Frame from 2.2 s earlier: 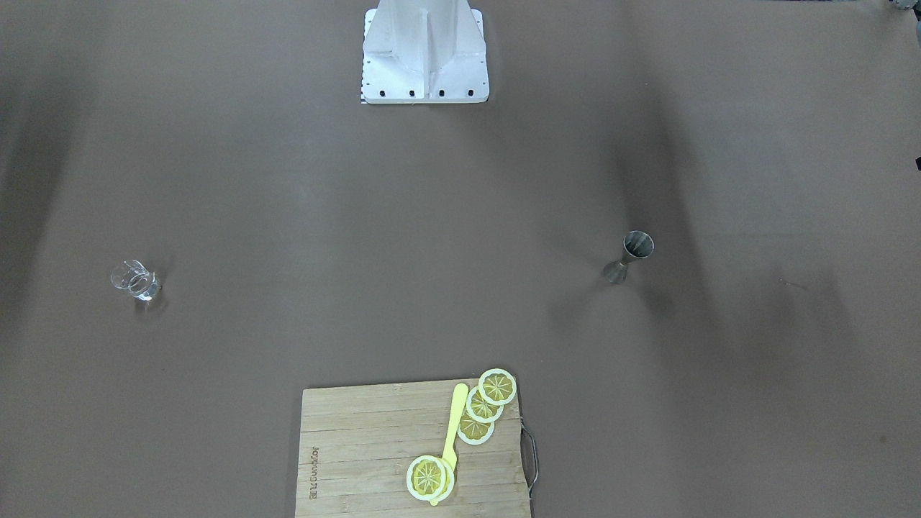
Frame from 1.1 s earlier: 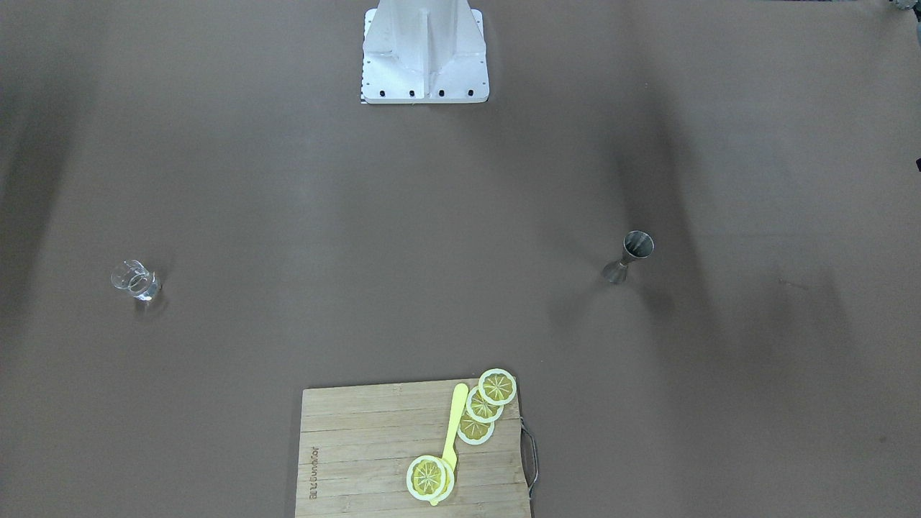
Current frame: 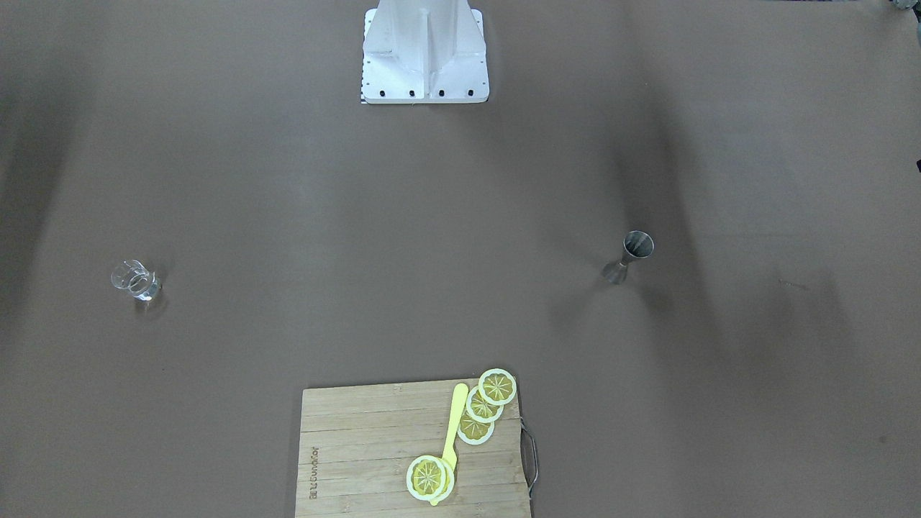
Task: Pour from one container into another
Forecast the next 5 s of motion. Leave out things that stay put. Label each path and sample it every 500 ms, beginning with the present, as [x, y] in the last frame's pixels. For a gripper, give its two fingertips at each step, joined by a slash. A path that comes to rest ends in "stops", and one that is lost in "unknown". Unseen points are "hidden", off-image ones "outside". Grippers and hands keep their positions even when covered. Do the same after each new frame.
robot's left gripper: outside/[918, 168] outside/[919, 169] outside/[920, 168] outside/[915, 154] outside/[871, 153] [902, 166]/[842, 169] [845, 176]/[790, 172] [700, 177]/[647, 176] [659, 177]/[605, 175] [649, 187]/[598, 188] [648, 201]/[600, 207]
robot's right gripper: outside outside outside outside outside outside outside outside outside outside [13, 217]/outside

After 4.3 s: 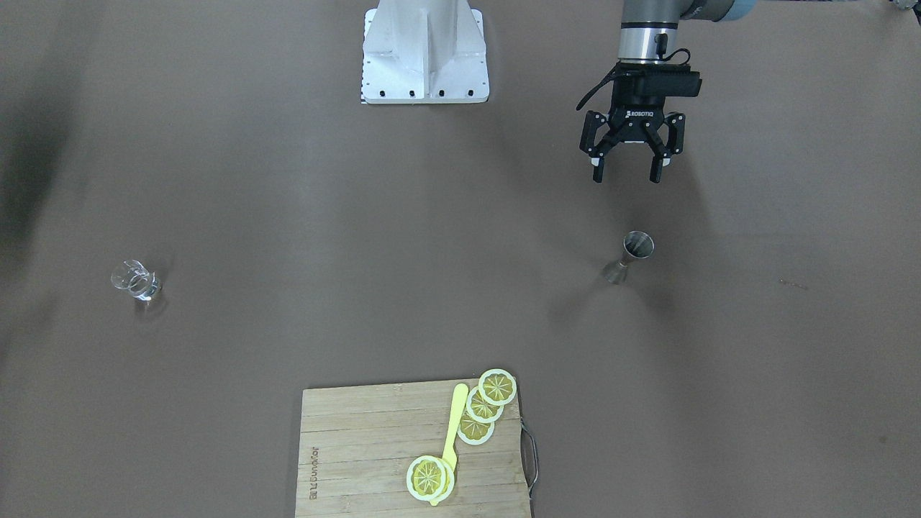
robot's left gripper: [653, 183]/[600, 182] [647, 195]/[599, 199] [647, 214]/[600, 221] [638, 229]/[592, 238] [646, 236]/[600, 246] [656, 242]/[610, 254] [650, 255]/[604, 268] [650, 265]/[608, 278] [648, 271]/[617, 280] [643, 267]/[613, 275] [641, 265]/[612, 273]
robot's right gripper: outside [2, 215]/outside [41, 224]/outside [85, 240]/[40, 282] [89, 242]/[40, 284] [98, 229]/[50, 271] [99, 226]/[53, 269] [117, 235]/[75, 277] [127, 245]/[86, 288] [136, 251]/[97, 294] [141, 254]/[102, 296]

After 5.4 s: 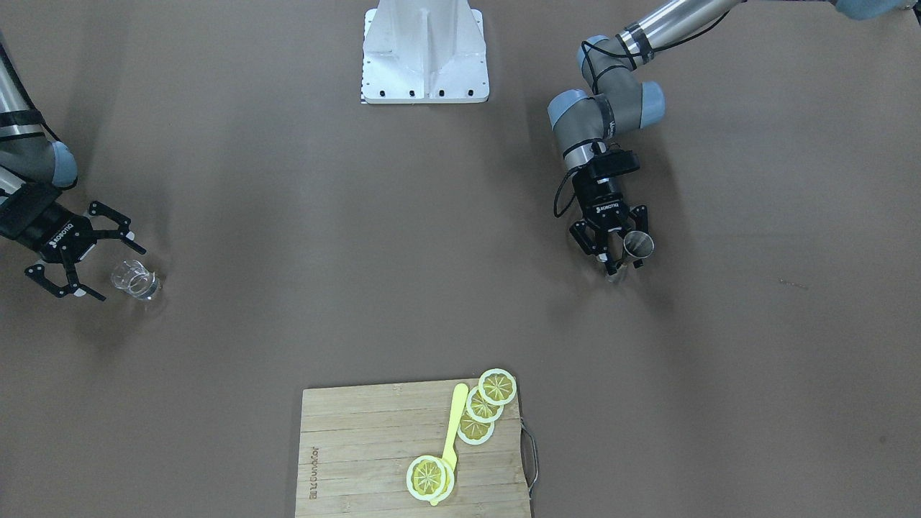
steel jigger: [627, 258] [627, 258] [627, 258] [627, 258] [624, 253] [620, 249] [591, 246] [533, 243] [487, 233] [462, 223] [449, 213]
robot's left gripper: [640, 266]/[613, 273] [639, 268]/[618, 274] [641, 269]/[620, 275] [642, 271]/[623, 276] [636, 269]/[625, 272] [645, 265]/[633, 268] [608, 265]/[595, 265] [526, 261]/[513, 257] [474, 255]/[464, 248] [452, 236]/[444, 228] [446, 231]/[439, 222]
robot's right gripper: [141, 254]/[103, 296] [145, 260]/[108, 302] [147, 265]/[110, 307] [151, 267]/[114, 310] [154, 267]/[118, 309] [155, 266]/[121, 307] [156, 267]/[123, 306] [156, 272]/[129, 304] [154, 278]/[136, 300] [156, 277]/[137, 300] [161, 274]/[143, 298]

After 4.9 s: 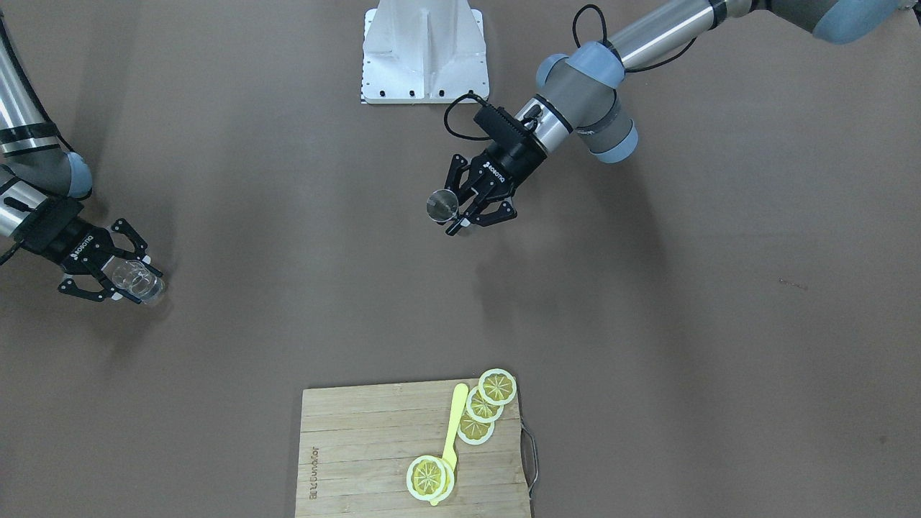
steel jigger: [452, 216] [441, 204] [430, 192] [420, 181] [407, 175] [402, 170] [403, 166] stops
small clear glass cup: [138, 279] [147, 276] [156, 273] [165, 269] [177, 268] [191, 261] [205, 248] [220, 236] [229, 228] stops
robot's left gripper: [446, 231]/[438, 223] [445, 222]/[439, 213] [437, 204]/[431, 195] [411, 195]/[406, 185] [399, 189]/[394, 180] [393, 188]/[389, 178] [395, 182]/[390, 173] [394, 176]/[390, 167] [393, 175]/[389, 166] [396, 176]/[392, 167] [400, 184]/[395, 175]
robot's right gripper: [160, 275]/[141, 298] [166, 274]/[147, 298] [180, 272]/[160, 297] [195, 268]/[175, 294] [203, 268]/[183, 294] [221, 258]/[202, 285] [237, 245]/[220, 273] [256, 228]/[241, 257] [257, 229]/[244, 257] stops

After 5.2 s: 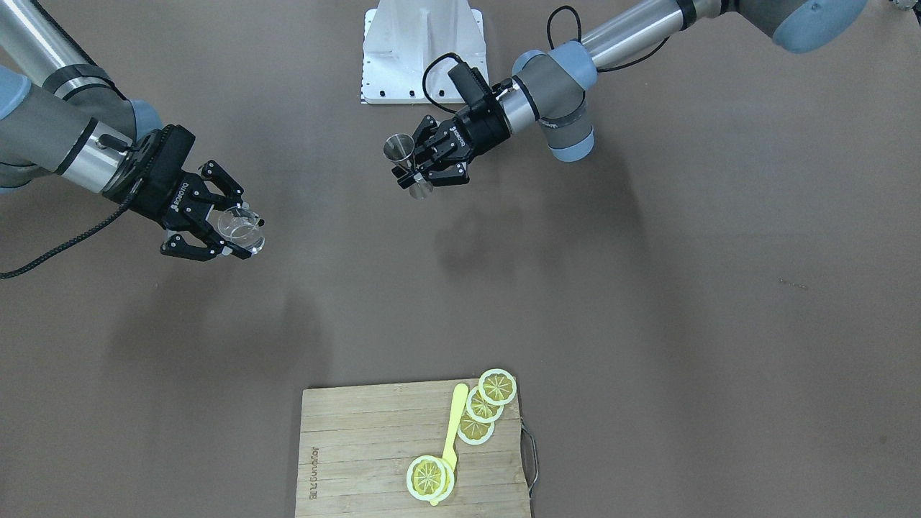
small clear glass cup: [237, 229] [239, 225] [244, 216] [256, 196] [269, 176] [292, 162] [315, 148] [338, 135] [348, 133] [356, 132] [362, 132]
robot's right gripper: [261, 228]/[251, 256] [261, 230]/[250, 257] [268, 216]/[258, 244] [267, 204]/[256, 233] [289, 178]/[277, 206] [317, 160]/[312, 186] [333, 151]/[331, 177] [341, 145]/[340, 171] [349, 142]/[347, 169] [354, 140]/[353, 166] [358, 139]/[356, 165]

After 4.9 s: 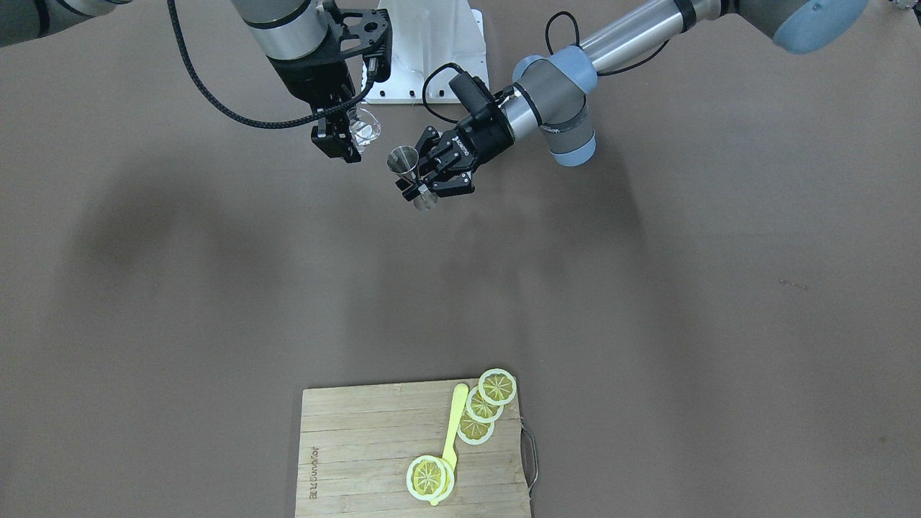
small clear glass cup: [361, 131] [366, 134] [370, 137] [375, 141] [379, 146] [378, 146] [376, 145] stops
robot's right gripper: [357, 139]/[355, 165] [359, 138]/[358, 164] [361, 139]/[359, 165] [377, 151]/[376, 177] [375, 150]/[375, 176] [374, 148]/[377, 173] [372, 145]/[376, 171] [368, 143]/[372, 168] [365, 143]/[369, 169] stops

